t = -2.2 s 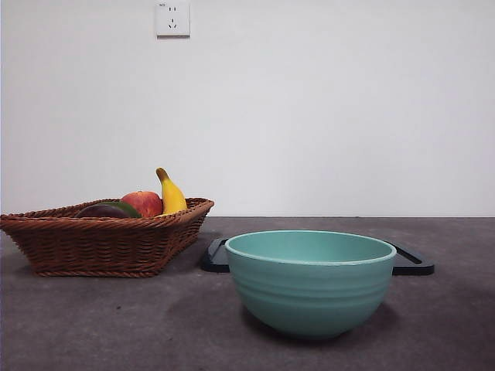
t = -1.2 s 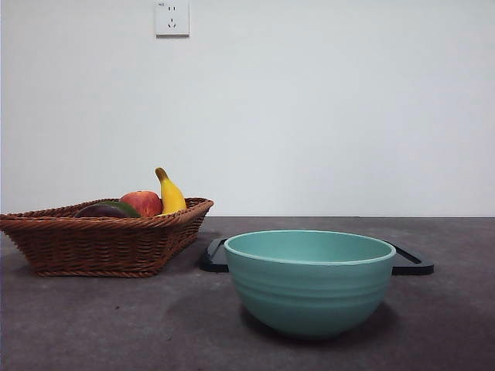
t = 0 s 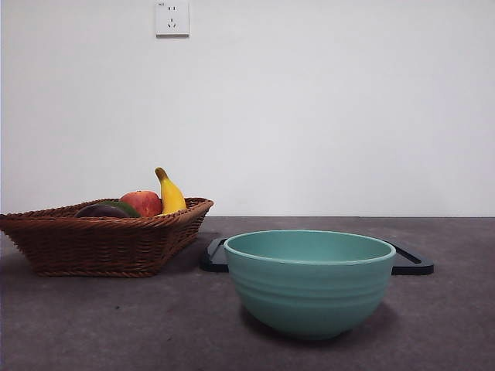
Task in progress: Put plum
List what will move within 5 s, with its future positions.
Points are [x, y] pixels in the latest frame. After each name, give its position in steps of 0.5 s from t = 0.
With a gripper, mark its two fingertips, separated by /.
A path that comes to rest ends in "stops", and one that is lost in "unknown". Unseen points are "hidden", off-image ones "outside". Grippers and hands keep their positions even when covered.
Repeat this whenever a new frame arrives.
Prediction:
dark red plum: [102, 229] [102, 229] [102, 229] [102, 229] [102, 229] [102, 229] [96, 229] [156, 149] [233, 48] [298, 198] [309, 266]
left gripper: outside outside [13, 20]/[54, 0] [48, 78]/[96, 43] [77, 163]/[128, 151] [78, 231]/[129, 227] [76, 242]/[122, 240] [135, 167]/[182, 149] [210, 71]/[259, 32] [278, 209]/[330, 207] [293, 259]/[346, 275]

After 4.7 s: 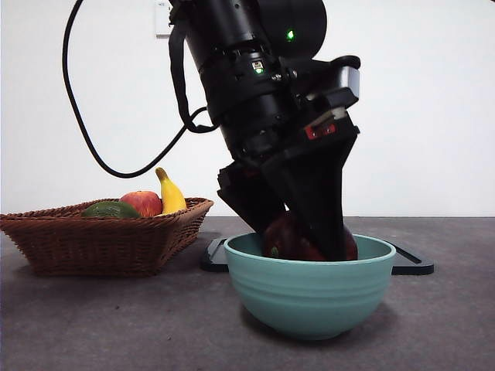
dark red plum: [309, 249] [309, 276] [309, 276] [309, 276] [309, 276] [309, 276] [309, 276] [309, 276] [316, 273] [294, 191] [304, 202]
teal ribbed bowl: [310, 284] [310, 284] [310, 284] [310, 284] [310, 284] [310, 284] [310, 284] [310, 284] [319, 282] [294, 197] [300, 207]
left gripper: [292, 255]/[340, 272] [293, 259]/[349, 274] [266, 148]/[315, 134] [204, 71]/[245, 30] [105, 76]/[139, 5] [76, 95]/[108, 6] stops
right gripper: outside outside outside outside outside [490, 37]/[493, 66] [415, 121]/[449, 150] [350, 229]/[388, 242] [354, 255]/[366, 257] [332, 179]/[338, 180] [331, 195]/[336, 196]

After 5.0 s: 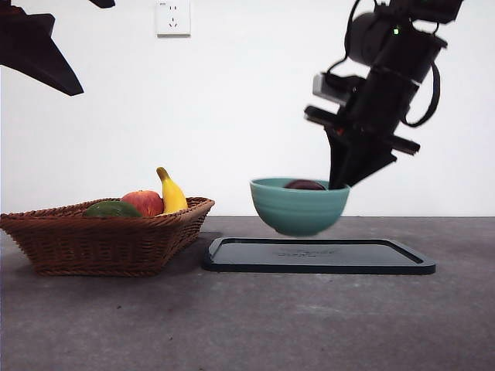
dark red plum: [304, 201] [309, 225] [309, 228] [309, 228] [309, 228] [309, 228] [309, 228] [309, 228] [309, 228] [310, 227] [311, 219]
teal ribbed bowl: [299, 206] [308, 231] stops
left gripper: [79, 94]/[111, 5] [80, 93]/[112, 5] [89, 91]/[120, 7] [94, 90]/[126, 7] [94, 90]/[126, 7] [128, 77]/[167, 5] [206, 84]/[253, 38] [263, 138]/[312, 112] [285, 202]/[336, 189] [289, 228]/[340, 221] [289, 221]/[339, 217]
right gripper: [331, 194]/[336, 195] [339, 215]/[345, 217] [353, 134]/[375, 138] [395, 35]/[418, 51] [435, 46]/[456, 67] [458, 52]/[477, 77] [472, 37]/[489, 62] outside outside outside outside

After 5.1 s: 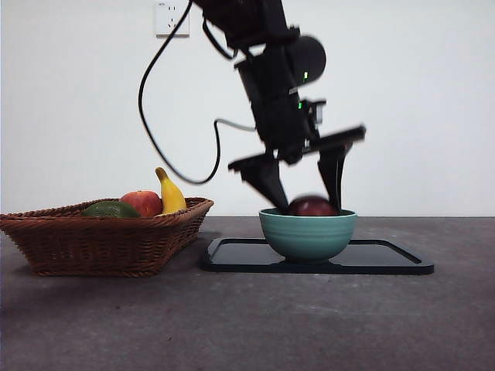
dark red plum: [311, 216] [279, 88] [209, 10] [198, 0] [226, 61] [188, 126] [156, 166] [114, 214] [99, 228] stops
left gripper: [288, 217]/[339, 213] [260, 97]/[300, 79] [191, 14]/[229, 3] [180, 2]/[218, 0] [206, 67]/[248, 51] [167, 126]/[213, 121] [136, 163]/[181, 166] [96, 213]/[143, 218] [83, 225]/[140, 230] [76, 94]/[131, 87] outside

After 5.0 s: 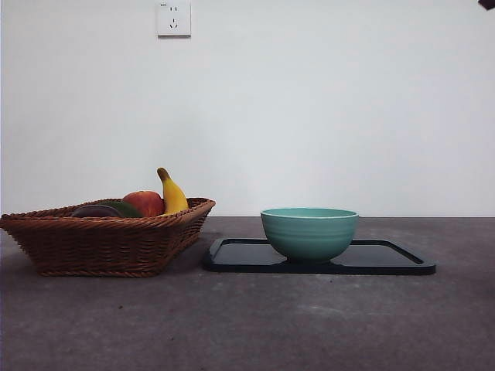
teal ribbed bowl: [309, 235] [309, 235] [309, 235] [309, 235] [309, 235] [308, 227] [322, 90] [317, 204] [324, 282] [320, 287] [320, 287]
right gripper: [463, 0]/[483, 7] [437, 6]/[461, 25] [404, 57]/[434, 76] [377, 125]/[411, 141] [331, 185]/[363, 197] [341, 218]/[346, 220] [361, 83]/[369, 85] [354, 185]/[362, 187] [357, 260]/[372, 261] [336, 148]/[386, 166] [350, 15]/[395, 40]

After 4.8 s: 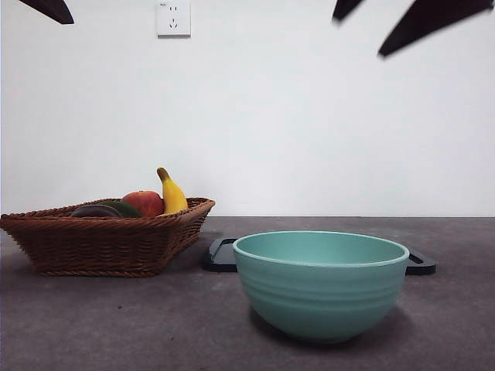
right gripper: [336, 20]/[381, 55] [368, 8]/[412, 22] [388, 0]/[432, 1] stops

